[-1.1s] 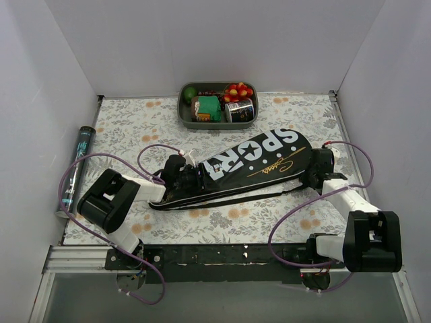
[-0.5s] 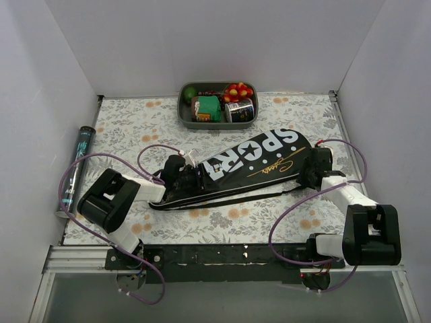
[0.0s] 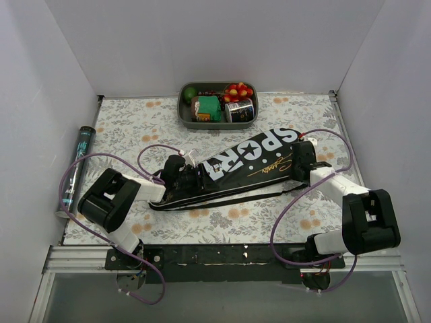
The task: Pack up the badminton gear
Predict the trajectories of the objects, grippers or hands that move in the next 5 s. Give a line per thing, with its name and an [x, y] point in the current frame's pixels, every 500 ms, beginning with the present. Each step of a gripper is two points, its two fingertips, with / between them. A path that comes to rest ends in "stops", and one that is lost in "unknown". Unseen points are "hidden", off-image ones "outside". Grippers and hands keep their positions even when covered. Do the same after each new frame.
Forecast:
black SPORT racket bag: [240, 169] [240, 169] [240, 169] [240, 169] [240, 168] [239, 168] [226, 169] [204, 174] [204, 180] [218, 182] [224, 183]
robot's left gripper: [212, 189]/[219, 187] [212, 189]/[219, 187] [212, 189]/[219, 187] [212, 189]/[219, 187] [212, 189]/[219, 187] [212, 189]/[219, 187] [212, 189]/[219, 187] [211, 188]/[217, 186] [200, 170]/[213, 168] [182, 186]/[200, 185] [187, 195]/[206, 200]
robot's right gripper: [296, 175]/[301, 176] [298, 176]/[303, 177] [296, 180]/[301, 181] [298, 178]/[302, 178] [299, 176]/[299, 176] [293, 177]/[293, 177] [258, 180]/[258, 180] [220, 192]/[220, 192] [232, 196]/[232, 196] [262, 191]/[262, 191] [263, 191]/[263, 191]

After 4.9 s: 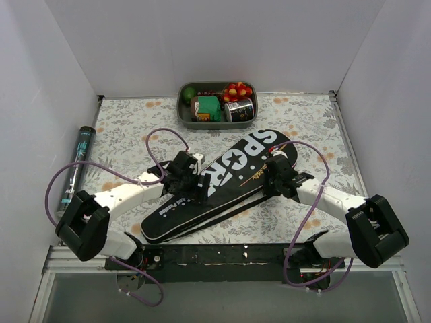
black SPORT racket bag: [224, 183] [224, 183] [224, 183] [228, 180] [240, 175] [265, 172] [269, 174] [271, 175] [267, 167] stops
robot's left gripper: [187, 194]/[206, 199] [193, 195]/[203, 200] [196, 196]/[204, 200] [197, 195]/[206, 198] [218, 190]/[226, 191] [237, 186]/[243, 186] [239, 189]/[245, 189] [240, 189]/[246, 189] [233, 173]/[242, 174] [223, 160]/[243, 165] [201, 148]/[224, 154]
robot's right gripper: [264, 191]/[264, 191] [263, 191]/[263, 191] [250, 197]/[250, 197] [213, 212]/[213, 212] [211, 222]/[211, 222] [206, 238]/[206, 238] [196, 237]/[196, 237] [194, 239]/[203, 232] [231, 224]/[251, 216] [243, 219]/[266, 211] [242, 185]/[266, 180]

